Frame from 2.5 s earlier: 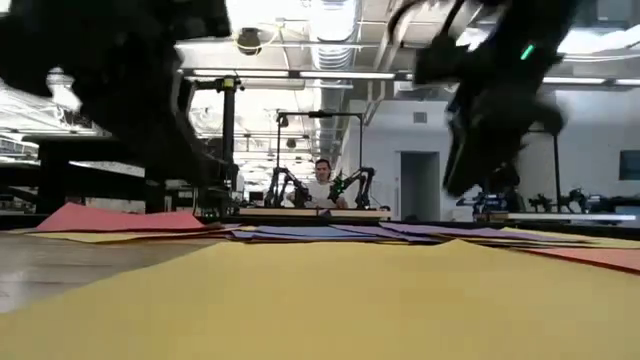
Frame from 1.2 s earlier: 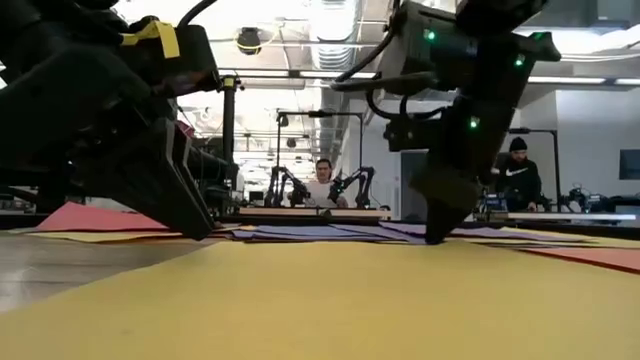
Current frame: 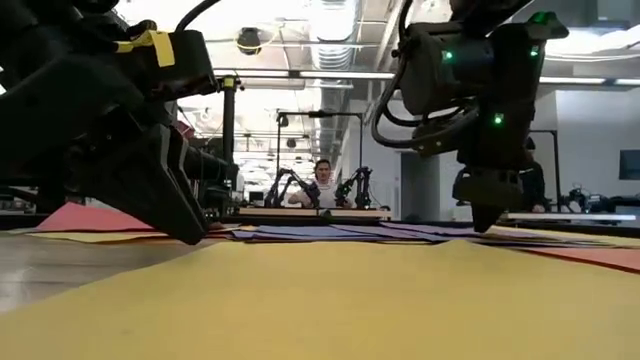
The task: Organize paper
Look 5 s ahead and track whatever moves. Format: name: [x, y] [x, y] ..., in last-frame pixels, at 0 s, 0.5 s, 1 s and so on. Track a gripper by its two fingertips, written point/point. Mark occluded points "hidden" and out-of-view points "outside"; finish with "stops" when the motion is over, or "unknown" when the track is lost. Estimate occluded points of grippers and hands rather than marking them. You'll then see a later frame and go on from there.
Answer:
yellow paper sheet: [537, 238] [537, 238] [537, 238] [537, 238] [537, 238] [540, 238] [543, 238] [531, 229] [499, 212] [473, 199] [446, 185]
purple paper sheet: [462, 231] [462, 231] [462, 231] [462, 231] [462, 231] [465, 231] [467, 231] [459, 221] [445, 207] hidden hidden
left gripper: [192, 245]/[206, 235] [187, 248]/[202, 237] [181, 250]/[199, 239] [186, 250]/[204, 238] [188, 250]/[206, 237] [186, 251]/[204, 238] [185, 251]/[203, 238] [189, 247]/[205, 235] [200, 220]/[214, 211] [209, 170]/[220, 162] [218, 119]/[227, 113]
right gripper: [477, 230]/[482, 233] [500, 216]/[508, 220] [523, 202]/[535, 208] [514, 224]/[524, 229] [498, 234]/[506, 238] [490, 239]/[497, 244] [487, 237]/[494, 242] [482, 209]/[490, 214] [460, 155]/[468, 162] [424, 107]/[434, 116] [389, 59]/[400, 69]

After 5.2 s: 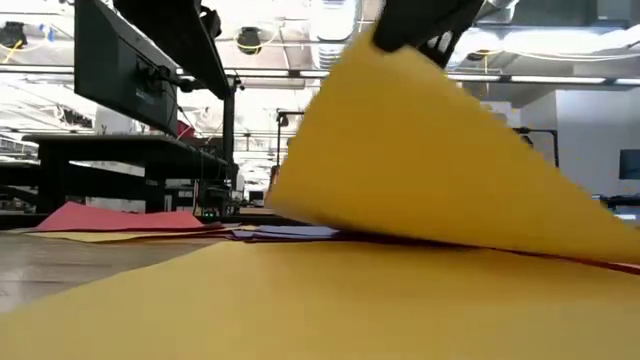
yellow paper sheet: [435, 180] [364, 198] [323, 217] [327, 261] [335, 285] [332, 285] [315, 283] [320, 286] [320, 286] [326, 288] [330, 289]
purple paper sheet: hidden hidden [425, 240] [417, 240] [412, 240] [414, 241] [418, 241] [420, 241] [426, 237] [423, 232] [423, 233]
blue paper sheet: hidden [480, 237] [483, 237] [485, 237] [485, 237] [485, 237] [485, 237] [485, 237] [486, 235] [492, 224] [492, 229]
left gripper: [221, 99]/[229, 94] [209, 100]/[220, 95] [209, 104]/[219, 99] [191, 127]/[201, 121] [112, 204]/[135, 205] [84, 258]/[125, 254] [83, 265]/[136, 254] [65, 212]/[112, 212] [195, 245]/[216, 241] [248, 258]/[259, 253] [248, 257]/[259, 252]
right gripper: [375, 40]/[386, 51] [277, 41]/[289, 55] [254, 41]/[266, 57] [402, 131]/[418, 142] [570, 234]/[589, 240] [620, 268]/[638, 275] [632, 268]/[638, 277] [625, 175]/[638, 182] [488, 221]/[496, 225] [431, 226]/[437, 229] [422, 213]/[429, 216]

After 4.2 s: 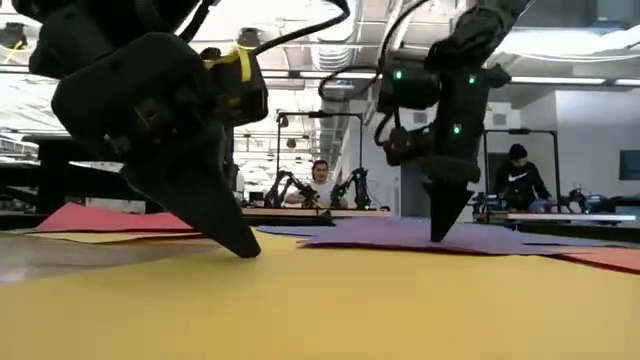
purple paper sheet: [428, 236] [420, 229] [425, 235] [421, 224] [428, 234] [428, 235] [428, 235] [429, 235] [426, 235] [387, 229] [395, 235]
blue paper sheet: [487, 234] [495, 217] [490, 237] [497, 226] [495, 236] stops
left gripper: [247, 258]/[257, 253] [249, 258]/[260, 253] [248, 257]/[259, 252] [245, 258]/[256, 253] [239, 257]/[249, 251] [201, 206]/[214, 199] [186, 185]/[199, 178] [189, 185]/[202, 177] stops
right gripper: [433, 239]/[439, 242] [429, 217]/[435, 220] [418, 211]/[425, 214] [415, 227]/[424, 228] [405, 207]/[414, 211] [389, 203]/[403, 214] [388, 210]/[405, 225] [394, 221]/[411, 233] [396, 224]/[411, 237] [359, 208]/[377, 222] [387, 212]/[398, 225]

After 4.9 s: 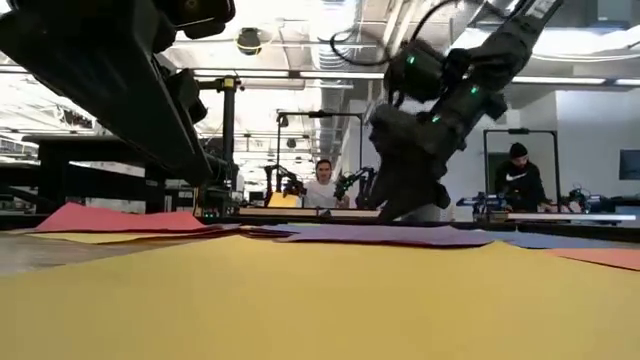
purple paper sheet: [393, 235] [402, 235] [402, 235] [385, 235] [360, 234] [350, 233] stops
blue paper sheet: [498, 239] [498, 239] [498, 239] [498, 239] [485, 238] [480, 238] stops
left gripper: [196, 186]/[209, 177] [178, 194]/[193, 185] [173, 194]/[189, 185] [171, 194]/[187, 185] [168, 197]/[185, 187] [175, 187]/[191, 180] [192, 173]/[207, 166] [195, 171]/[209, 164] [175, 177]/[194, 171] [125, 194]/[157, 191] [74, 232]/[111, 234]
right gripper: [368, 208]/[380, 223] [464, 226]/[471, 231] [531, 235]/[538, 238] [447, 234]/[458, 245] [383, 214]/[397, 228] [414, 218]/[426, 232] [427, 227]/[443, 238] [426, 229]/[444, 240] [433, 231]/[452, 240] [472, 212]/[487, 222] [548, 190]/[560, 196]

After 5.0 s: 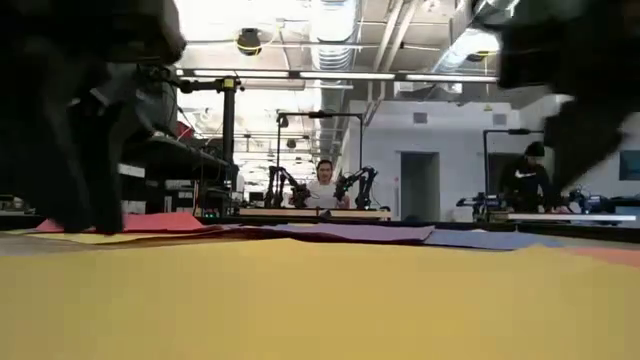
yellow paper sheet: [334, 289] [334, 289] [334, 289] [334, 289] [330, 289] [326, 289] [323, 290] stops
left gripper: [74, 232]/[111, 234] [30, 254]/[90, 251] [25, 226]/[94, 230] [42, 265]/[108, 257] [41, 270]/[104, 261] [30, 275]/[88, 265] [13, 279]/[62, 269] [0, 271]/[33, 262] [98, 200]/[117, 195] [166, 187]/[182, 184] [190, 198]/[202, 196]
right gripper: [548, 190]/[560, 196] [632, 266]/[638, 273] [632, 266]/[638, 273] [624, 265]/[638, 273] [605, 263]/[638, 271] [581, 260]/[620, 268] [551, 257]/[588, 265] [532, 255]/[569, 263] [508, 233]/[536, 241] [468, 185]/[478, 192] [446, 168]/[453, 175]

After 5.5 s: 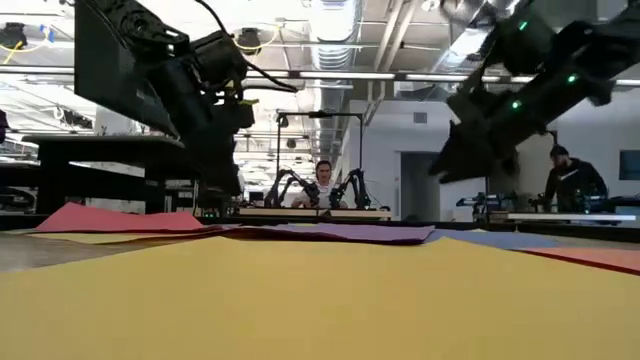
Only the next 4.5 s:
purple paper sheet: [350, 233] [350, 233] [354, 232] [378, 231] [379, 187] [302, 119] [118, 59] [32, 143] [21, 192] [28, 234]
blue paper sheet: [475, 238] [475, 238] [475, 238] [465, 238] [453, 237] [443, 236] stops
left gripper: [226, 195]/[238, 195] [261, 187]/[268, 182] [295, 235]/[301, 231] [313, 238]/[320, 234] [279, 139]/[286, 134] [259, 79]/[265, 74] outside outside outside outside
right gripper: [429, 173]/[440, 183] [443, 203]/[459, 217] [432, 218]/[450, 231] [407, 222]/[422, 228] [404, 143]/[407, 150] [363, 57]/[363, 63] [218, 11]/[218, 18] [33, 119]/[32, 130] [0, 164]/[16, 194] [89, 144]/[121, 180]

